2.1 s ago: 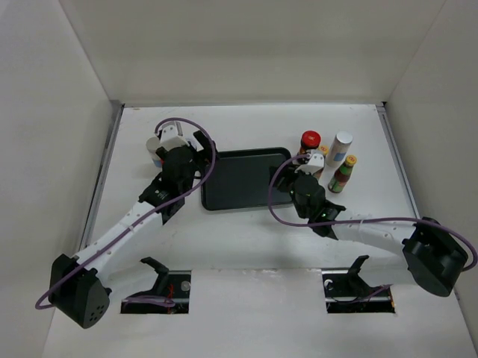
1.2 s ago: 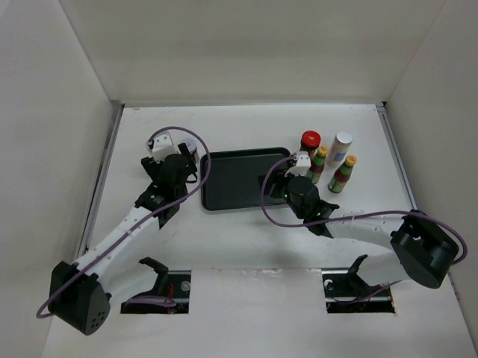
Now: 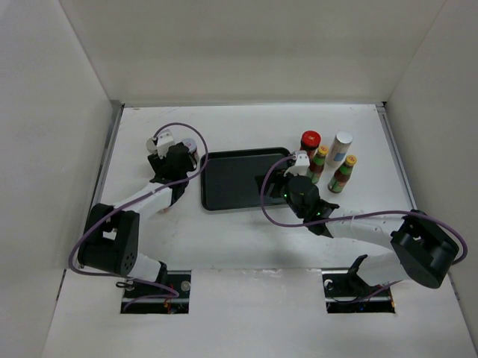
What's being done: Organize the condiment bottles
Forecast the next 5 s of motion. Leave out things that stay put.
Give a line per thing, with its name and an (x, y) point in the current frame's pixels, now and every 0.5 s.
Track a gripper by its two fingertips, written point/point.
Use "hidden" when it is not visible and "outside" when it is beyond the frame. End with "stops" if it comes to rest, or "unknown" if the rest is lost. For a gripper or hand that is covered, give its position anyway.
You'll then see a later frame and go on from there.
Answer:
robot's left gripper: (164, 167)/(181, 160) (173, 162)/(193, 156) (201, 155)/(220, 153) (206, 153)/(225, 151) (197, 149)/(224, 145) (205, 169)/(216, 168) (199, 176)/(211, 174) stops
robot's right gripper: (256, 177)/(272, 175) (256, 176)/(272, 175) (267, 169)/(283, 169) (267, 169)/(283, 170) (273, 168)/(281, 168) (279, 145)/(284, 146) (301, 119)/(325, 121) (298, 136)/(322, 136) (297, 142)/(321, 141) (299, 142)/(320, 141) (301, 142)/(319, 141)

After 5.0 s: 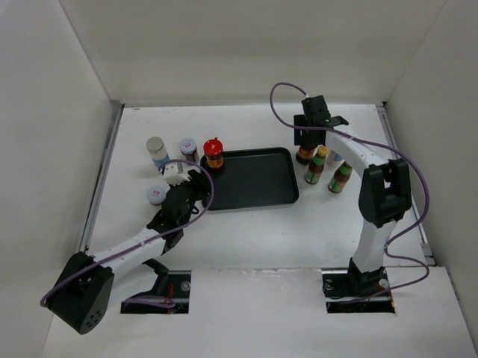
sauce jar with flat red lid: (307, 148) (308, 124) (279, 143) (279, 149) (279, 149) (279, 149) (279, 149) (279, 149) (279, 149) hidden (279, 149)
yellow-capped sauce bottle with green label: (317, 165) (317, 165) (317, 165) (317, 165) (317, 165) (317, 165) (317, 165) (317, 165) (312, 165) (271, 161) (245, 151)
robot's right gripper: (301, 142)/(319, 141) (299, 116)/(318, 115) (271, 137)/(289, 133) (271, 145)/(288, 141) (274, 129)/(295, 126) (318, 137)/(340, 140) (316, 151)/(331, 153) (318, 150)/(328, 152) (312, 151)/(323, 151) (267, 146)/(277, 144) (239, 137)/(249, 134)

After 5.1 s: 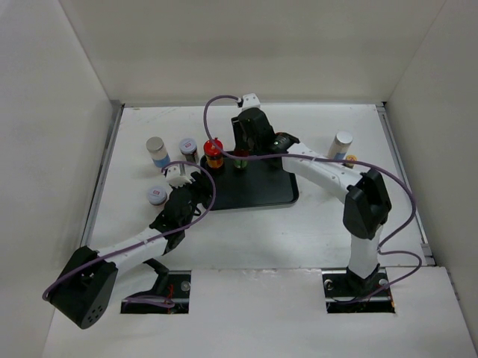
yellow-capped sauce bottle with green label: (342, 175) (342, 175) (342, 175) (342, 175) (342, 175) (341, 175) (330, 169) (308, 157) (282, 151) (265, 148) (257, 146)
robot's right gripper: (237, 137)/(247, 134) (233, 137)/(242, 134) (225, 130)/(245, 126) (314, 121)/(316, 121) (350, 148)/(367, 155) (344, 154)/(358, 159) (345, 157)/(355, 161) (322, 142)/(333, 144) (267, 134)/(277, 133) (255, 133)/(264, 131) (253, 130)/(263, 128)

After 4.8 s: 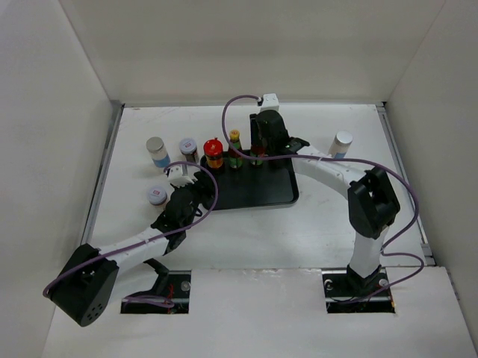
white shaker with blue label: (158, 152) (158, 152) (158, 152) hidden hidden hidden hidden hidden hidden hidden (217, 181)
robot's left gripper: (202, 180)/(216, 176) (198, 178)/(213, 174) (172, 157)/(182, 151) (149, 155)/(169, 141) (145, 152)/(165, 140) (148, 152)/(162, 144) (164, 149)/(182, 143) (205, 174)/(223, 172) (204, 175)/(228, 172) (190, 167)/(216, 161) (190, 178)/(196, 176)
robot's right gripper: (254, 130)/(264, 129) (245, 124)/(265, 122) (273, 148)/(274, 148) (258, 178)/(272, 176) (252, 180)/(267, 178) (251, 180)/(267, 178) (253, 180)/(269, 178) (264, 176)/(280, 176) (268, 176)/(277, 176) (274, 176)/(274, 176) (295, 157)/(306, 160)

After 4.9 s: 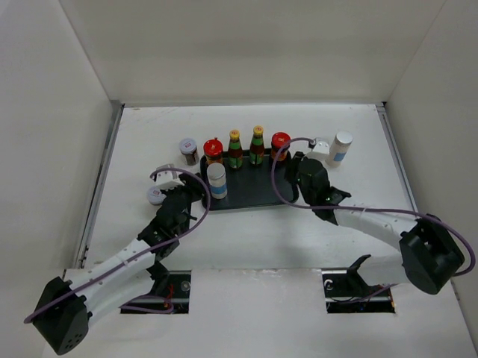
white shaker with blue label: (339, 148) (339, 148) (339, 148) (337, 151) (288, 151) (284, 167) (283, 173) stops
robot's left gripper: (188, 175)/(198, 173) (190, 180)/(195, 179) (191, 180)/(198, 178) (189, 181)/(199, 178) (182, 180)/(195, 175) (181, 182)/(194, 177) (165, 173)/(185, 164) (143, 192)/(166, 179) (145, 198)/(165, 187) (146, 202)/(162, 192) (180, 202)/(200, 200)
robot's right gripper: (287, 162)/(292, 163) (333, 129)/(356, 139) (332, 136)/(355, 143) (333, 140)/(349, 145) (285, 144)/(303, 144) (276, 166)/(293, 165) (277, 166)/(302, 165) (285, 163)/(309, 165) (280, 162)/(304, 165) stops

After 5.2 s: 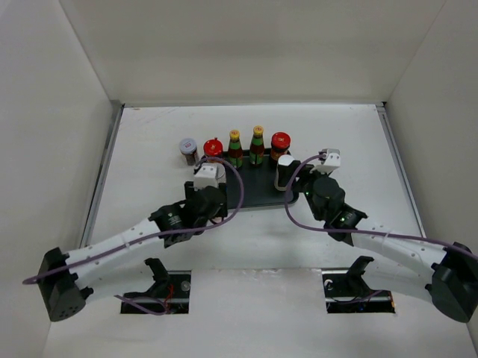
robot's left gripper: (204, 198)/(223, 199) (244, 178)/(262, 183) (253, 171)/(270, 176) (253, 165)/(277, 171) (190, 143)/(207, 139) (174, 154)/(194, 146) (180, 145)/(195, 139) (174, 150)/(189, 144) (171, 156)/(187, 148) (169, 163)/(186, 157) (187, 142)/(208, 139)
robot's right gripper: (280, 165)/(303, 166) (289, 160)/(312, 164) (291, 161)/(315, 165) (292, 160)/(316, 164) (299, 161)/(309, 163) (298, 162)/(306, 164) stops

